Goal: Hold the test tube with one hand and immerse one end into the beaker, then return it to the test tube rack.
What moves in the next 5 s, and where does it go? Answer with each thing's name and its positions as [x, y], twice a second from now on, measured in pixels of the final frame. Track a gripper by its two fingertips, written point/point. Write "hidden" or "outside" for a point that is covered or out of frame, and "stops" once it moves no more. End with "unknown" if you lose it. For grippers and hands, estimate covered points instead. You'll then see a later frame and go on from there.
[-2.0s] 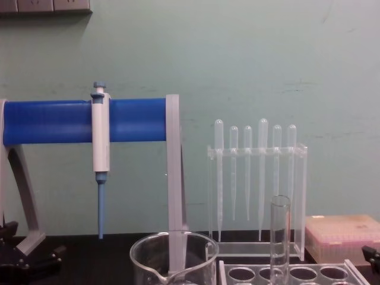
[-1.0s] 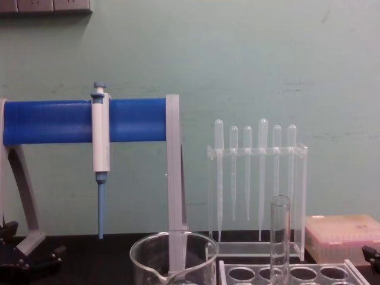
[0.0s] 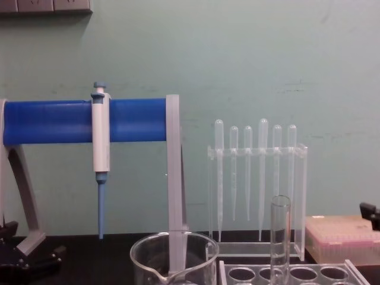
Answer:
glass test tube with liquid: [280, 268] [280, 268] [280, 268] [280, 268] [280, 268] [280, 268] [280, 268] [280, 269] [281, 267] [286, 221] [291, 181]
robot's right gripper: [366, 212]/outside [377, 226]/outside [363, 278]/[348, 220] [301, 283]/[296, 228] [281, 274]/[283, 225] [267, 267]/[274, 221] [267, 260]/[272, 225] [271, 249]/[273, 234] [272, 247]/[274, 235] [280, 188]/[282, 180] [287, 142]/[288, 136]

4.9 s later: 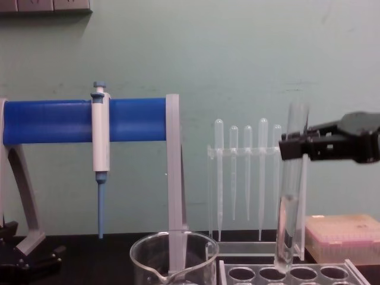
glass test tube with liquid: [291, 188] [293, 153] [296, 133] stops
robot's right gripper: [286, 148]/[288, 142] [288, 113]/[290, 108] [291, 94]/[293, 90] stops

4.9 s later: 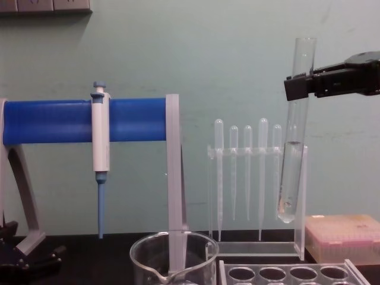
glass test tube with liquid: [296, 130] [296, 130] [296, 130] [296, 130] [296, 130] [296, 130] [281, 124] [257, 114] [226, 120] [193, 160] [182, 201]
robot's right gripper: [291, 93]/[293, 89] [291, 93]/[293, 89] [291, 93]/[293, 89] [291, 93]/[293, 89] [291, 93]/[293, 89] [291, 93]/[293, 89] [291, 93]/[293, 89] [273, 71]/[274, 68] [211, 77]/[215, 74] [183, 115]/[187, 111] [173, 172]/[178, 164]

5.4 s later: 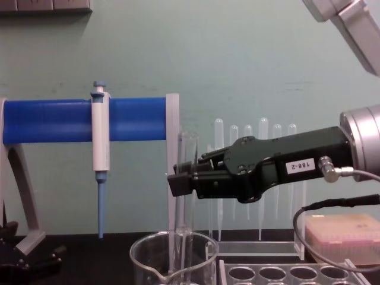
glass test tube with liquid: [184, 221] [183, 232] [183, 243] [182, 254] [182, 257] [181, 259] stops
robot's right gripper: [176, 186]/[180, 177] [174, 198]/[178, 189] [170, 210]/[175, 200] [173, 222]/[178, 212] [171, 231]/[176, 222] stops

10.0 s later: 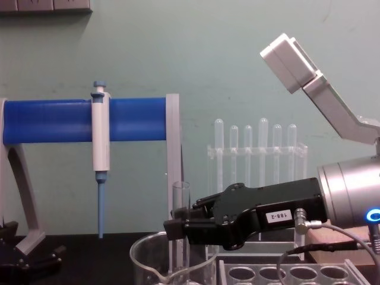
glass test tube with liquid: [180, 261] [180, 261] [180, 261] [182, 227] [191, 168] [225, 130] [270, 130] [300, 160] [295, 181] [291, 201] [288, 218]
robot's right gripper: [171, 230]/[176, 221] [171, 230]/[176, 221] [171, 230]/[176, 221] [170, 195]/[176, 186] [183, 132]/[189, 126] [209, 82]/[214, 79] [276, 96]/[279, 91] [296, 127]/[299, 121] [292, 149]/[296, 143] [287, 174]/[291, 167] [281, 194]/[285, 185]

